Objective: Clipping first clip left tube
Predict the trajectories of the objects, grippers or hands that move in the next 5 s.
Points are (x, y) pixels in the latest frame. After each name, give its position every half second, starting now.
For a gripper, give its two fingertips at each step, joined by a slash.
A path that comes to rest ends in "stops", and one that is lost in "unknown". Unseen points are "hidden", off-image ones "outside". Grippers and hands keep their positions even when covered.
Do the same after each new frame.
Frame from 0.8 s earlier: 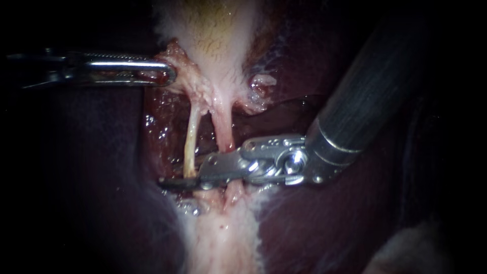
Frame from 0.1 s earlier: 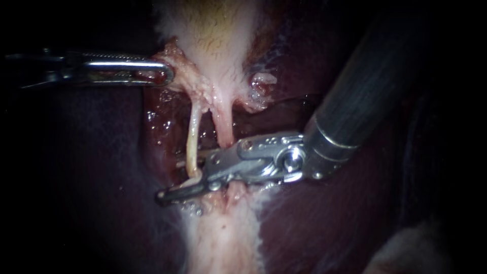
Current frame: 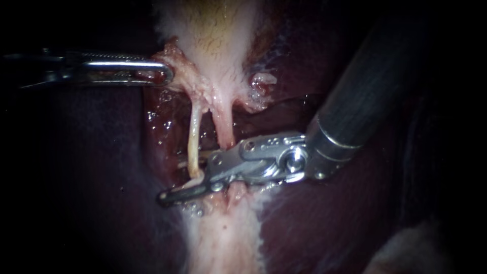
white surgical clip: (187, 176) (204, 177) (211, 186) (208, 200) (204, 210) (201, 219) (199, 226) (198, 226) (196, 224) (191, 219) (186, 213)
pale yellow tube: (194, 143) (201, 144) (204, 149) (201, 156) (198, 162) (196, 169) (195, 174) (194, 174) (194, 173) (192, 170) (191, 168)
right gripper: (158, 200)/(177, 164) (177, 201)/(187, 162) (188, 213)/(186, 172) (186, 227)/(181, 187) (182, 237)/(177, 197) (179, 248)/(172, 206) (176, 256)/(169, 213) (176, 256)/(168, 213) (173, 251)/(167, 213) (168, 239)/(163, 214) (162, 227)/(159, 214)

